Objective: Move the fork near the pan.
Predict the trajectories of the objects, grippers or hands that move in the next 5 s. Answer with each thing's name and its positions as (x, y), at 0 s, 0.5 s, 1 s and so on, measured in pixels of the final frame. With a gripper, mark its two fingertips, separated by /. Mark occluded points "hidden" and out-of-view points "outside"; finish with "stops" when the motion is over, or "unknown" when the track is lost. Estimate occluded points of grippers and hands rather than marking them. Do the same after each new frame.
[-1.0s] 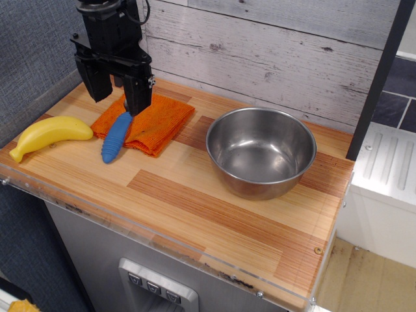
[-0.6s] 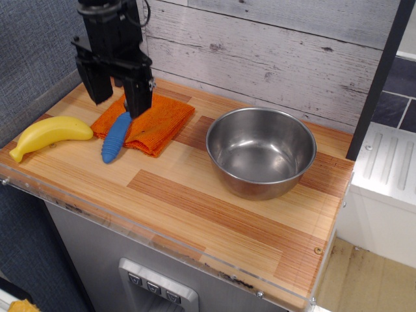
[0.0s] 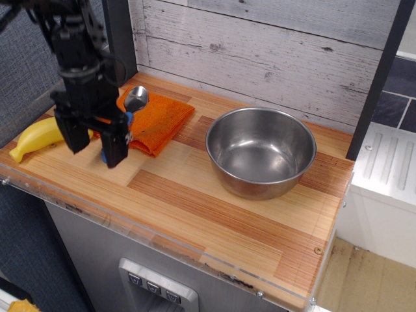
blue-handled spoon: (123, 126) (123, 126) (123, 125) (122, 115) (118, 68) (142, 117) (160, 163) (172, 175) (177, 179) stops
black robot gripper: (79, 150)/(113, 166) (82, 162)/(114, 175) (92, 150)/(116, 161) (93, 144)/(110, 151) (85, 102)/(105, 109) (105, 152)/(124, 161) (122, 193)/(140, 205) (135, 190)/(159, 206) (140, 170)/(174, 192) (109, 104)/(143, 123) (86, 99)/(119, 114)

